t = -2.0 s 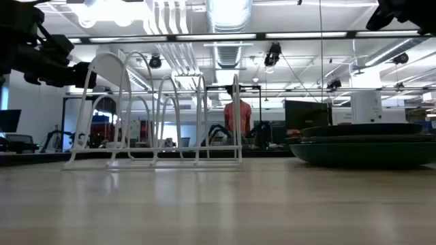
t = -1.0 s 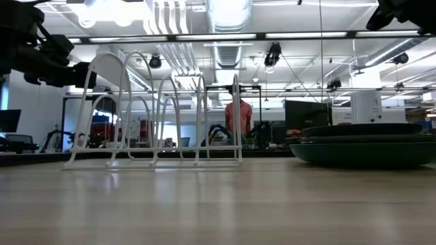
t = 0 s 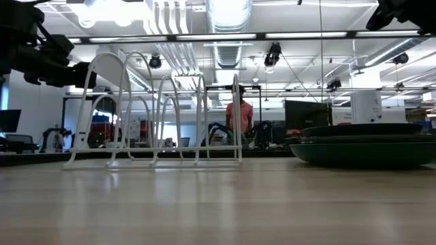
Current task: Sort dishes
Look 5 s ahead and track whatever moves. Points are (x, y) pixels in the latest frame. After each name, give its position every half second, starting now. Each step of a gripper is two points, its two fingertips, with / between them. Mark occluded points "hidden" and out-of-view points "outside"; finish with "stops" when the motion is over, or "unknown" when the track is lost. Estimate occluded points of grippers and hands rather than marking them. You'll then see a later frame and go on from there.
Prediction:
robot's left gripper: (81, 84)/(95, 86) (81, 84)/(95, 86) (81, 84)/(95, 86) (81, 84)/(95, 86) (81, 84)/(95, 86) (81, 84)/(95, 86) (81, 84)/(95, 86) (84, 82)/(98, 79) (101, 2)/outside outside outside
robot's right gripper: outside outside outside outside outside outside outside outside (344, 16)/(344, 16) stops

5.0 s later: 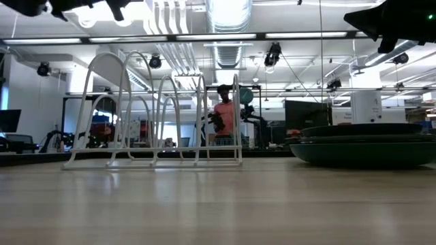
dark teal plate: (361, 131) (361, 131) (361, 131) (361, 131) (361, 131) (361, 131) (363, 132) (358, 125) (326, 68) (282, 12) (242, 6)
robot's left gripper: outside outside outside (170, 1)/outside (170, 3)/outside (167, 10)/outside (167, 10)/outside (167, 10)/outside outside outside outside
robot's right gripper: (343, 18)/(343, 18) (340, 44)/(340, 44) (351, 60)/(351, 60) (345, 80)/(345, 80) (357, 96)/(356, 98) (368, 132)/(361, 132) (368, 140)/(366, 140) (359, 120)/(359, 120) (318, 32)/(318, 32) outside outside

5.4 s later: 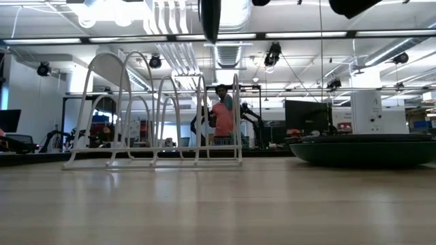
dark teal plate: (210, 1) (214, 20) (215, 43) (215, 65) (218, 88) (221, 103) (221, 112) (221, 116) stops
robot's left gripper: outside outside outside (127, 1)/outside (133, 5)/(140, 5) (135, 7)/(142, 8) stops
robot's right gripper: outside outside (207, 3)/(207, 3) (203, 24)/(203, 24) (202, 45)/(202, 45) (205, 64)/(205, 64) (207, 70)/(208, 72) (206, 72)/(210, 75) (199, 62)/(210, 72) (190, 57)/(207, 70) (190, 60)/(210, 71)

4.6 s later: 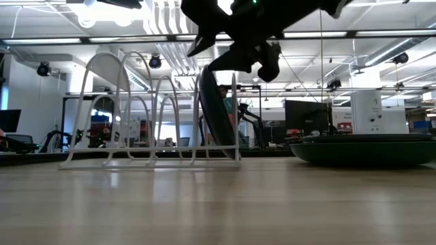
robot's left gripper: (135, 8)/(142, 9) (135, 10)/(141, 10) (137, 11)/(142, 10) (141, 16)/(143, 13) (160, 1)/outside (201, 18)/(209, 15) (217, 27)/(227, 26) (213, 26)/(224, 23) (232, 25)/(243, 15) (273, 61)/(287, 54) (286, 89)/(301, 88)
robot's right gripper: (187, 54)/(205, 67) (192, 61)/(211, 73) (201, 34)/(221, 47) (284, 57)/(303, 63) (345, 95)/(360, 90) (359, 93)/(372, 98) (362, 110)/(366, 113) (371, 133)/(368, 132) (379, 129)/(376, 126) (387, 111)/(395, 111) (382, 120)/(382, 122)

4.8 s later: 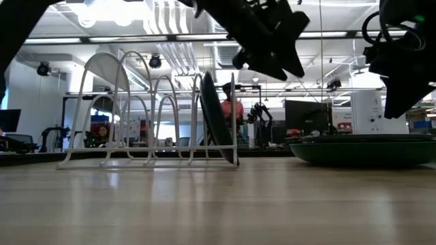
robot's left gripper: (287, 80)/(303, 78) (287, 105)/(302, 106) (286, 102)/(302, 104) (284, 103)/(301, 104) (286, 104)/(303, 104) (311, 96)/(329, 92) (322, 96)/(339, 95) (320, 115)/(337, 118) (316, 115)/(331, 119) (314, 116)/(328, 122) (312, 133)/(324, 141)
robot's right gripper: (388, 119)/(394, 118) (383, 130)/(383, 130) (392, 129)/(400, 129) (383, 123)/(390, 123) (384, 123)/(388, 123) (385, 126)/(388, 126) (383, 136)/(385, 136) (374, 149)/(375, 149) (371, 144)/(371, 144) (378, 132)/(377, 134) (378, 151)/(370, 149)

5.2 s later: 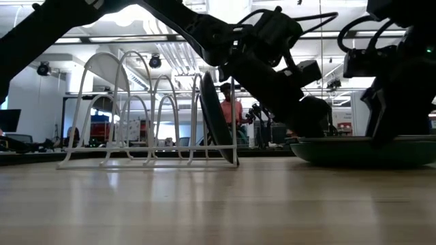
blue patterned plate: (367, 140) (362, 138) (354, 136) (357, 135) (359, 135) (360, 134) (357, 136) (351, 138) (345, 135) (339, 133) (336, 135)
gray plate: (367, 145) (364, 144) (358, 144) (360, 143) (363, 142) (364, 142) (361, 143) (355, 144) (348, 142) (342, 141) (340, 143)
large green plate: (366, 154) (365, 154) (365, 154) (365, 154) (365, 154) (365, 154) (364, 154) (361, 154) (357, 154) (352, 154) (349, 154)
robot's left gripper: (312, 133)/(324, 141) (311, 134)/(324, 142) (311, 130)/(323, 138) (308, 134)/(320, 141) (304, 138)/(315, 146) (300, 145)/(310, 154) (300, 145)/(311, 154) (304, 146)/(315, 154) (307, 144)/(318, 151) (314, 142)/(325, 148) (315, 142)/(327, 148)
robot's right gripper: (376, 152)/(370, 150) (368, 143)/(368, 143) (369, 141)/(369, 141) (390, 117)/(391, 117) (397, 115)/(401, 115) (415, 123)/(435, 122) (405, 133)/(424, 131) (386, 133)/(405, 134) (385, 128)/(402, 129) (380, 121)/(396, 123) (379, 124)/(395, 127)

